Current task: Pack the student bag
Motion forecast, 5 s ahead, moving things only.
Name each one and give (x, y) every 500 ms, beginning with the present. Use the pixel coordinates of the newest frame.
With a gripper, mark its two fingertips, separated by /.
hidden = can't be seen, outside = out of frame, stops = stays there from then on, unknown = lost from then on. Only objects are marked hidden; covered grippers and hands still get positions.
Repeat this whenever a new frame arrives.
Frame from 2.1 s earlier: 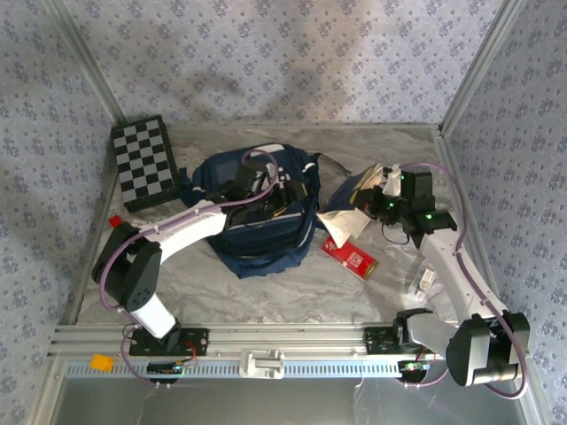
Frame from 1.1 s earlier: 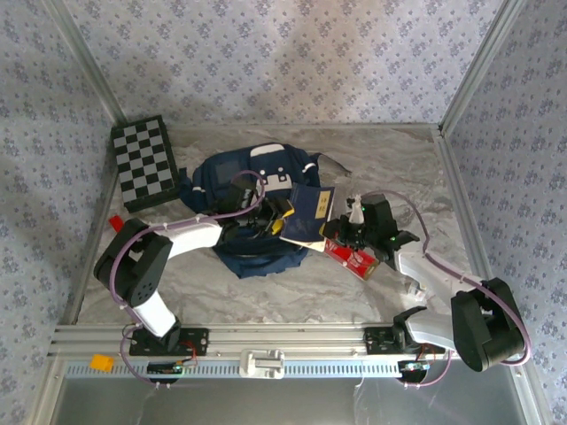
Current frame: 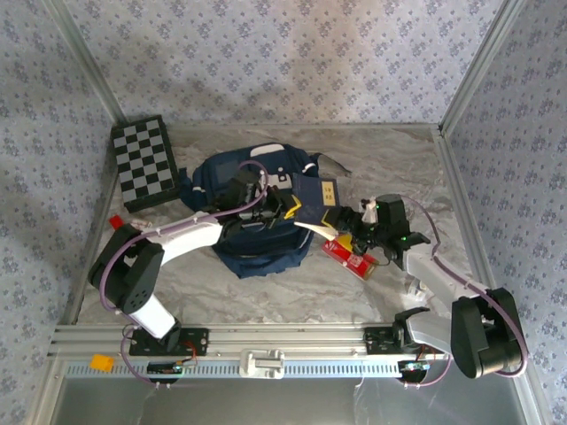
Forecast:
dark blue book with yellow label: (316, 205) (322, 194) (318, 189) (313, 192) (321, 201) (339, 215) (345, 220) (345, 219) (346, 219) (328, 223) (293, 220)
left gripper: (301, 205)/(299, 208) (307, 196)/(305, 199) (303, 193)/(300, 197) (296, 198)/(294, 202) (288, 207)/(285, 214) (280, 221)/(272, 233) (286, 235)/(272, 247) (294, 241)/(280, 252) (290, 234)/(285, 239) (283, 199)/(280, 202) (280, 186)/(277, 188)
right gripper: (322, 220)/(337, 239) (322, 208)/(338, 235) (327, 201)/(335, 226) (329, 205)/(333, 217) (335, 216)/(336, 219) (348, 227)/(350, 230) (353, 231)/(355, 235) (353, 230)/(355, 233) (355, 231)/(357, 234) (337, 233)/(338, 237) (302, 225)/(304, 229)

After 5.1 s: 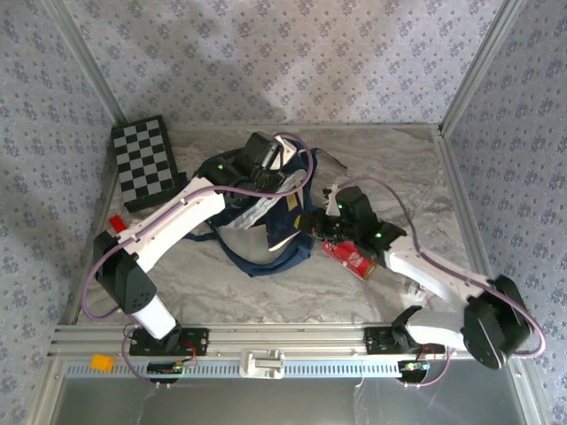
navy blue backpack: (256, 203) (256, 203) (256, 203) (260, 205) (260, 205) (260, 205) (261, 205) (263, 202) (266, 194) stops
dark blue book with yellow label: (285, 220) (267, 210) (269, 209) hidden hidden hidden hidden hidden hidden hidden hidden
left gripper: (280, 184)/(276, 187) (279, 184)/(276, 187) (276, 187)/(273, 189) (286, 208)/(280, 221) (232, 201)/(226, 212) (214, 208)/(210, 214) (216, 210)/(213, 214) (216, 211)/(214, 215) (230, 219)/(228, 222) (234, 222)/(231, 226) (234, 224)/(231, 228)
right gripper: (295, 223)/(297, 227) (276, 212)/(278, 217) (289, 209)/(291, 219) (315, 220)/(317, 230) (280, 239)/(280, 252) (263, 244)/(264, 256) (266, 246)/(267, 254) (275, 239)/(276, 244) (297, 215)/(299, 220) (268, 243)/(270, 251) (255, 239)/(257, 246)

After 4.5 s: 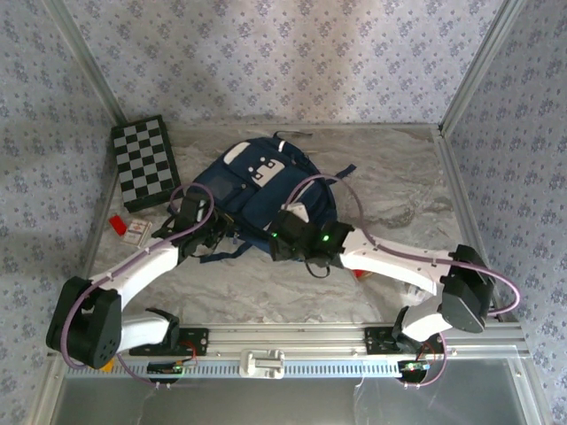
left gripper: (234, 222)/(231, 226) (234, 224)/(231, 228) (234, 227)/(231, 230) (234, 228)/(231, 232) (232, 226)/(230, 229) (231, 224)/(229, 227) (229, 222)/(228, 225) (229, 220)/(227, 224) (225, 200)/(219, 208) (226, 204)/(215, 221) (236, 227)/(226, 242)
right gripper: (268, 243)/(270, 251) (255, 239)/(257, 246) (241, 235)/(243, 242) (232, 233)/(234, 239) (241, 237)/(243, 243) (250, 242)/(252, 247) (256, 245)/(258, 250) (252, 245)/(253, 250) (255, 244)/(257, 248) (233, 241)/(235, 246) (233, 242)/(235, 247)

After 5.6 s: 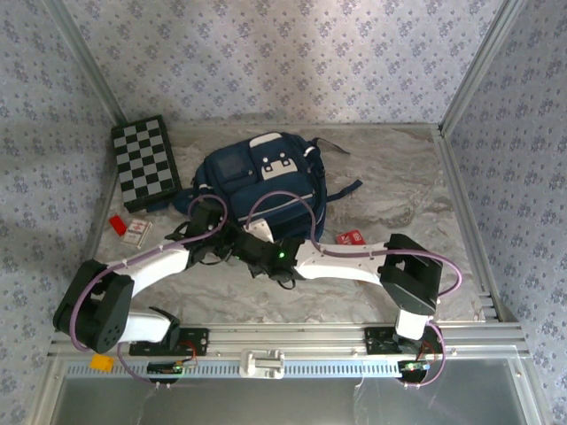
navy blue backpack: (261, 189) (255, 193) (258, 187) (259, 189) (259, 190) (259, 190) (257, 193) (259, 201) stops
left gripper: (242, 234)/(238, 239) (228, 225)/(225, 228) (225, 210)/(222, 213) (229, 206)/(219, 220) (239, 225)/(229, 244) (243, 231)/(237, 246) (234, 225)/(231, 228) (220, 215)/(217, 220) (243, 225)/(235, 239) (254, 231)/(245, 248) (259, 232)/(250, 251)
right gripper: (232, 244)/(234, 249) (252, 237)/(253, 242) (235, 232)/(237, 236) (233, 236)/(235, 240) (232, 238)/(234, 243) (232, 238)/(234, 243) (244, 239)/(245, 243) (265, 238)/(266, 243) (258, 233)/(259, 237) (261, 235)/(263, 239) (264, 235)/(266, 239)

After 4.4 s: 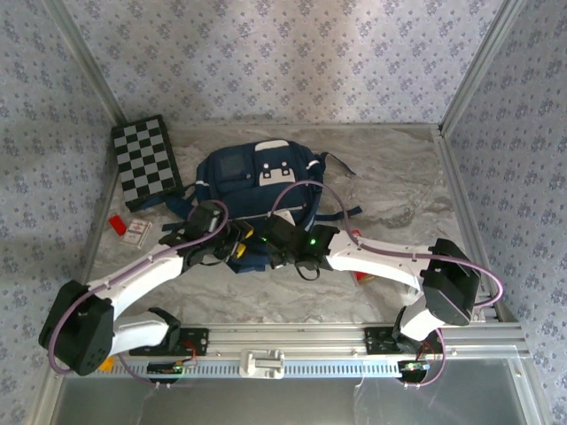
left gripper: (252, 230)/(245, 248) (258, 232)/(249, 251) (263, 237)/(255, 256) (257, 239)/(254, 248) (243, 235)/(241, 239) (228, 231)/(226, 235) (218, 220)/(217, 223) (221, 218)/(214, 233) (242, 227)/(234, 244) (247, 231)/(240, 241) (234, 231)/(231, 236)
right gripper: (260, 235)/(262, 239) (263, 235)/(265, 239) (265, 235)/(266, 240) (261, 235)/(263, 239) (258, 234)/(260, 238) (267, 224)/(269, 229) (267, 223)/(269, 227) (257, 226)/(259, 231) (254, 227)/(256, 232) (264, 225)/(266, 229) (279, 220)/(282, 224)

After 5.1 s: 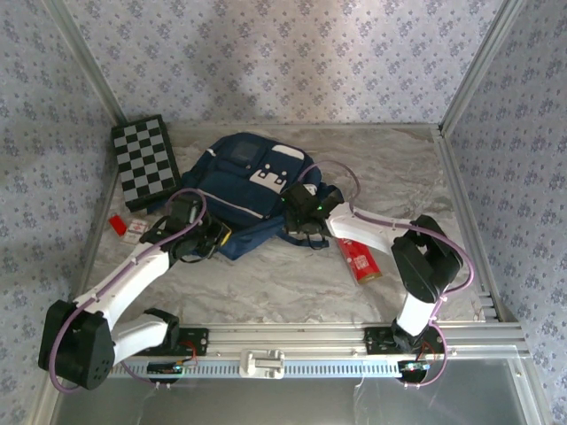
navy blue backpack: (249, 192) (246, 194) (246, 194) (246, 194) (251, 193) (263, 193) (261, 195) (260, 194) (264, 191) (268, 188) (268, 188)
left gripper: (231, 231)/(229, 235) (226, 228)/(216, 240) (234, 235)/(228, 243) (237, 240)/(233, 245) (231, 235)/(228, 240) (231, 216)/(225, 224) (246, 220)/(238, 232) (257, 230)/(248, 239) (254, 225)/(243, 233) (252, 220)/(237, 227) (258, 222)/(247, 229)
right gripper: (283, 220)/(285, 223) (278, 205)/(281, 212) (269, 195)/(272, 203) (265, 190)/(268, 198) (268, 193)/(270, 198) (269, 193)/(271, 198) (269, 193)/(271, 198) (269, 191)/(272, 195) (267, 188)/(270, 193) (265, 186)/(268, 190) (264, 184)/(266, 189)

